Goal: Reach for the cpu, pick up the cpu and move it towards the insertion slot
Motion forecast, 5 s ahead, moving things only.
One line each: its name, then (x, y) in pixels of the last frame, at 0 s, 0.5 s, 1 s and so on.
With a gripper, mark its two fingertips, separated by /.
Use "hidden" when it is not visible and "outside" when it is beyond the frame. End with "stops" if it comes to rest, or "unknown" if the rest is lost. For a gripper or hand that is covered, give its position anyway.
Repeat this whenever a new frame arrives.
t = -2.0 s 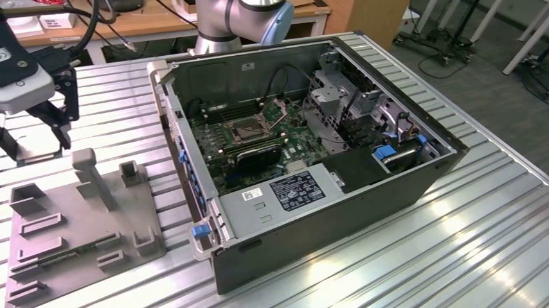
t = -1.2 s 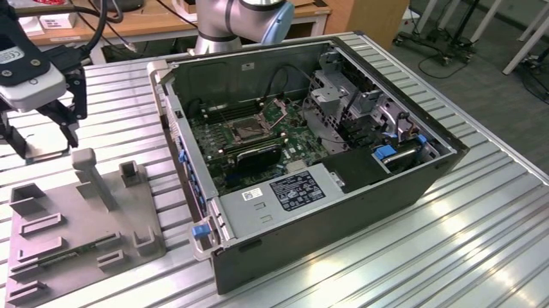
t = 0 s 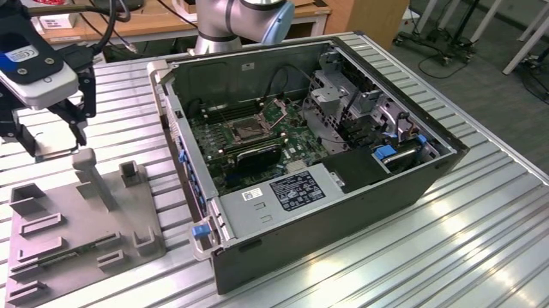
silver square CPU: (55, 144) (58, 143) (63, 142) (65, 141) (65, 141) (68, 140) (71, 139) (74, 138) (78, 136) (83, 133) (88, 130)
black two-finger gripper: (35, 155)/(83, 143) (39, 154)/(87, 142) (43, 153)/(90, 141) (45, 153)/(91, 141) (45, 153)/(92, 141) (48, 152)/(95, 140) (52, 151)/(97, 139) (55, 150)/(100, 138) (59, 147)/(104, 136) (64, 144)/(109, 133) (69, 141)/(113, 130)

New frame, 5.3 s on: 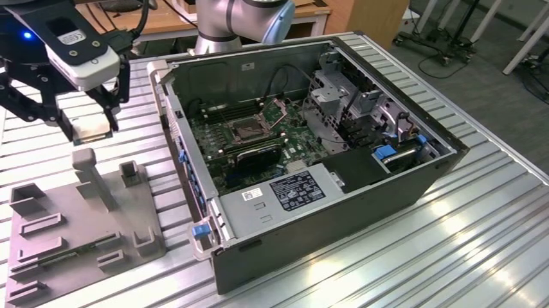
silver square CPU: (91, 128) (91, 127) (90, 127) (91, 126) (94, 124) (101, 121) (108, 118) (116, 114) (123, 110) (129, 106) (136, 104)
black two-finger gripper: (72, 139)/(116, 129) (72, 139)/(115, 128) (71, 138)/(114, 128) (72, 137)/(115, 128) (75, 135)/(118, 126) (82, 132)/(124, 123) (89, 128)/(131, 120) (97, 124)/(138, 117) (104, 120)/(144, 113) (111, 116)/(149, 109) (119, 113)/(156, 106)

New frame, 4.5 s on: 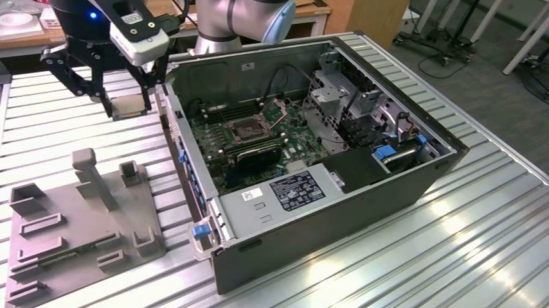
silver square CPU: (129, 106) (136, 104) (144, 102) (152, 100) (156, 99) (159, 98) (166, 96) (174, 94) (181, 92) (189, 89) (195, 87)
black two-finger gripper: (111, 116)/(149, 109) (119, 113)/(156, 106) (127, 110)/(163, 104) (135, 108)/(171, 101) (140, 108)/(175, 101) (143, 107)/(178, 99) (150, 105)/(184, 98) (158, 103)/(192, 95) (166, 100)/(199, 93) (174, 98)/(206, 91) (181, 95)/(212, 89)

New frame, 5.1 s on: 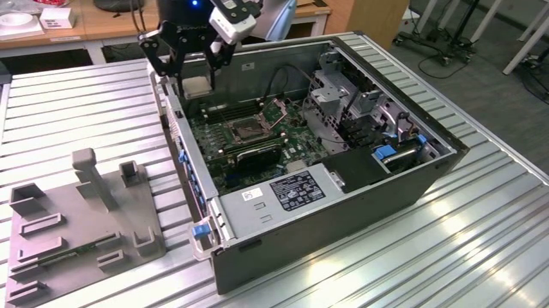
silver square CPU: (196, 86) (201, 85) (203, 84) (205, 84) (209, 82) (212, 79) (215, 75) (217, 71) (220, 66) (224, 63) (227, 61)
black two-finger gripper: (182, 95)/(214, 88) (187, 93)/(218, 87) (190, 92)/(221, 86) (191, 92)/(222, 86) (195, 90)/(226, 83) (199, 87)/(229, 81) (201, 83)/(231, 77) (204, 78)/(232, 73) (207, 74)/(234, 69) (211, 70)/(238, 65) (214, 68)/(241, 63)

